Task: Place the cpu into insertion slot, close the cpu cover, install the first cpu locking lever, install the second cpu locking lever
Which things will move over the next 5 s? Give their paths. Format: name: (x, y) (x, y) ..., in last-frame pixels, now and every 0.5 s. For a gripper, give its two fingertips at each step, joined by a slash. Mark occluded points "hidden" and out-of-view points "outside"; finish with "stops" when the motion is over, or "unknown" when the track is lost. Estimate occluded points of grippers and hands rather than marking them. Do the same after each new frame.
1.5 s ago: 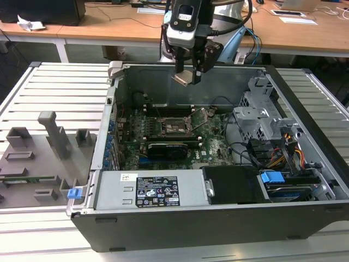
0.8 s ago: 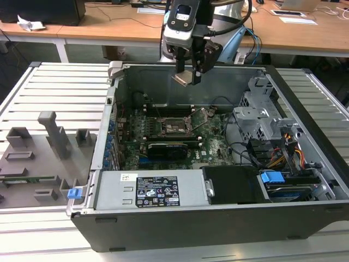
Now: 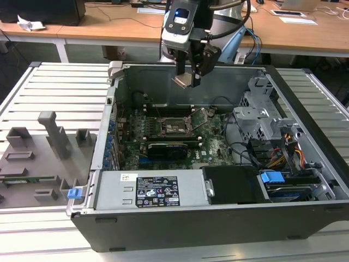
silver CPU chip: (184, 80) (185, 81) (185, 82) (185, 83) (185, 84) (185, 86) (185, 88) (185, 90) stops
gripper: (194, 87)/(181, 77) (194, 88)/(182, 79) (193, 90)/(183, 80) (193, 92)/(184, 81) (192, 93)/(185, 82) (192, 94)/(185, 83) (192, 96)/(185, 85) (191, 98)/(185, 87) stops

